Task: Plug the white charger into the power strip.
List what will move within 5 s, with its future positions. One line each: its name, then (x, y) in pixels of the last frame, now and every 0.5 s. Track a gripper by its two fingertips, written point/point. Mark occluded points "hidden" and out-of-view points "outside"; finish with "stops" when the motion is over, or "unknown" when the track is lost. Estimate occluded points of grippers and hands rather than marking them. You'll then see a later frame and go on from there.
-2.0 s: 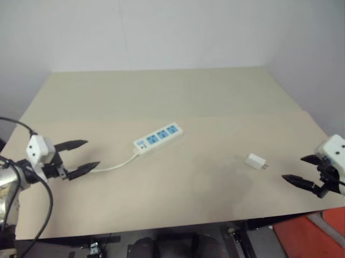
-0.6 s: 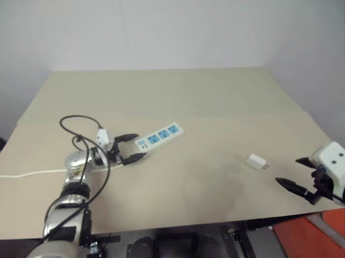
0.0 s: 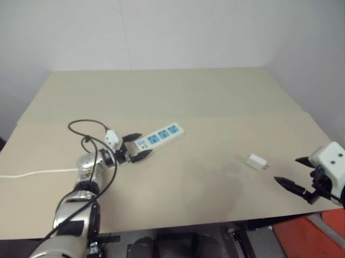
white power strip with blue sockets: (158, 139) (158, 139) (158, 139) (159, 139) (161, 141) (169, 147) (174, 151) (178, 156) (178, 156) (177, 156) (176, 167)
white charger: (257, 162) (257, 162) (257, 162) (257, 162) (257, 162) (257, 162) (257, 162) (257, 162) (257, 162) (257, 162) (209, 132)
left gripper: (142, 134)/(153, 150) (144, 137)/(153, 152) (143, 138)/(152, 153) (141, 138)/(151, 151) (144, 139)/(153, 153) (151, 144)/(158, 159) (156, 147)/(162, 164) (160, 150)/(164, 169) (160, 150)/(164, 169) (159, 150)/(164, 169) (156, 157)/(159, 179)
right gripper: (295, 160)/(274, 177) (294, 163)/(273, 180) (293, 163)/(272, 179) (292, 162)/(271, 178) (289, 157)/(269, 176) (277, 151)/(262, 169) (265, 148)/(254, 165) (256, 147)/(247, 163) (253, 150)/(245, 166) (251, 153)/(246, 162) (208, 121)/(205, 132)

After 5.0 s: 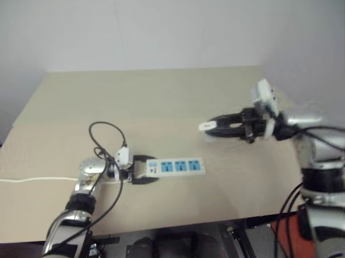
white charger: (209, 132) (172, 150) (164, 160) (165, 161) stops
left gripper: (156, 157)/(159, 179) (157, 161)/(160, 182) (157, 164)/(161, 185) (157, 164)/(160, 185) (155, 163)/(159, 184) (155, 164)/(158, 185) (154, 164)/(158, 185) (153, 164)/(157, 185) (154, 164)/(158, 184) (156, 163)/(160, 184) (123, 154)/(127, 178)
right gripper: (208, 121)/(205, 132) (170, 140)/(169, 150) (162, 151)/(162, 160) (163, 152)/(163, 162) (164, 154)/(163, 163) (163, 155)/(162, 164) (163, 155)/(162, 165) (164, 156)/(162, 167) (188, 155)/(187, 172) (211, 154)/(212, 177) (228, 153)/(226, 176)

